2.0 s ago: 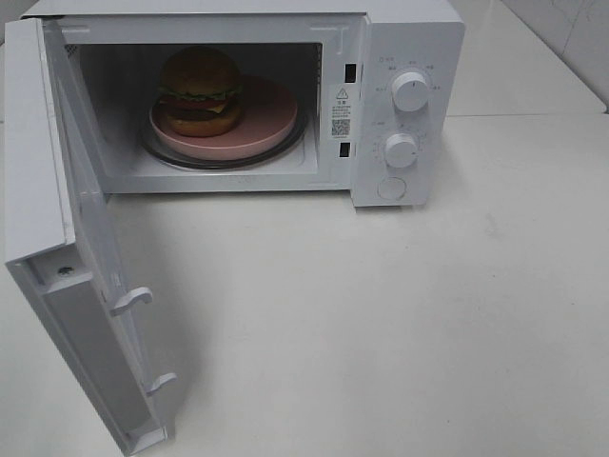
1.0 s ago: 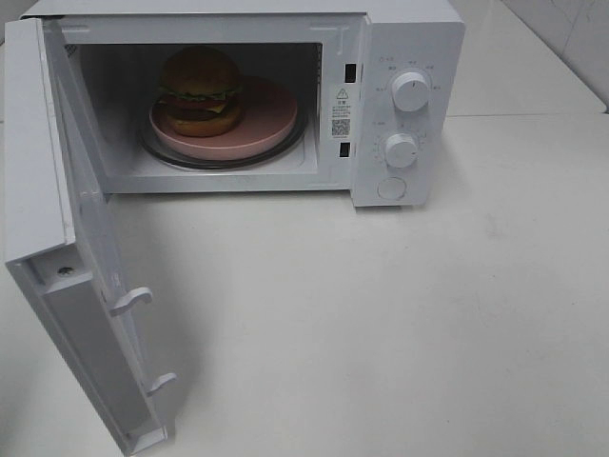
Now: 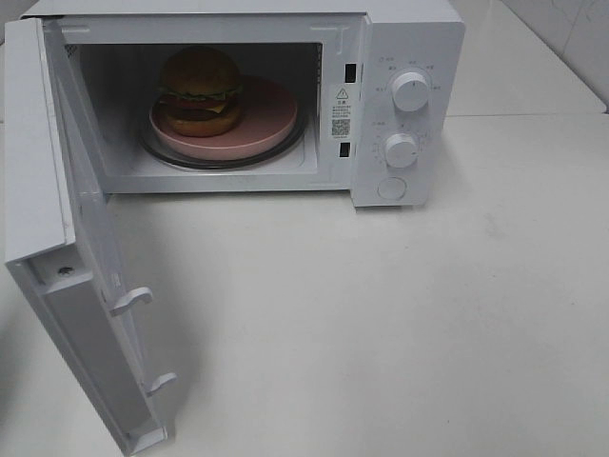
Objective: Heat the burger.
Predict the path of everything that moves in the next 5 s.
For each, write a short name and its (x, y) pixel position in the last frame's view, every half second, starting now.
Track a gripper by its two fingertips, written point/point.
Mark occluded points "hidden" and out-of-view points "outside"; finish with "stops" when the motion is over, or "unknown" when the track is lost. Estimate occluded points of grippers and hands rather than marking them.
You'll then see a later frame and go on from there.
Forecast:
white microwave door: (78, 230) (78, 230) (78, 230) (129, 208) (187, 160) (191, 144) (195, 129) (199, 116) stops
left gripper: outside outside (1, 167)/(2, 173) (70, 168)/(75, 174) (139, 154)/(144, 160) (191, 131)/(196, 136) (242, 107)/(248, 112) (289, 88)/(296, 93) (290, 97)/(297, 102) (257, 143)/(266, 148) (243, 187)/(254, 193)

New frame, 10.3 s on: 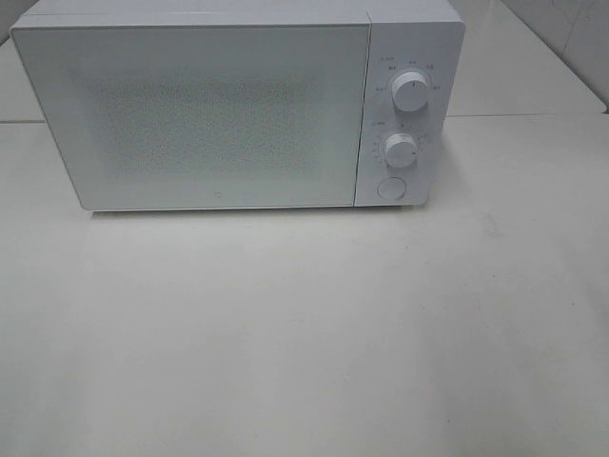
right gripper: outside outside (537, 108)/(575, 108) (471, 146)/(513, 152) (413, 163)/(469, 169) (379, 158)/(439, 162) (366, 154)/(429, 156) (366, 150)/(425, 153) (372, 149)/(422, 153) (378, 148)/(418, 152) (383, 146)/(416, 153)

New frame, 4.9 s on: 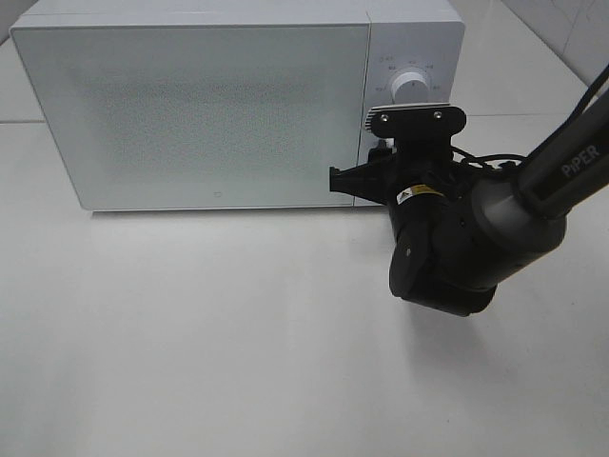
right gripper: (383, 148)/(416, 151) (387, 141)/(414, 158) (393, 135)/(408, 164) (399, 135)/(400, 166) (401, 135)/(397, 166) (402, 132)/(398, 170) (403, 127)/(400, 178) (405, 122)/(403, 185) (421, 158)/(426, 202) (448, 221)/(464, 224) (474, 284)/(502, 246)

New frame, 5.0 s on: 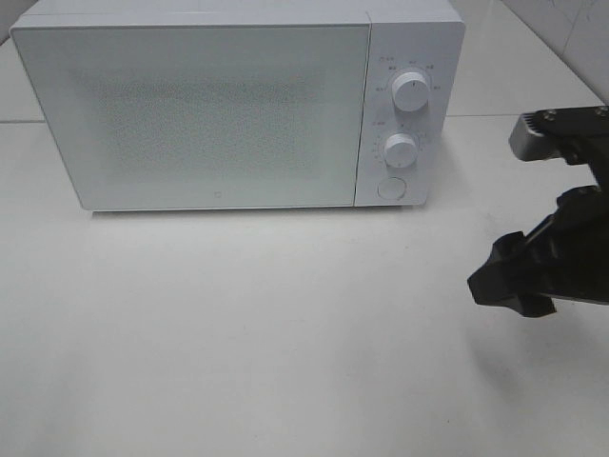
right gripper: (474, 284)/(502, 246) (537, 284)/(571, 276) outside outside outside outside outside outside outside outside (513, 133)/(556, 131)

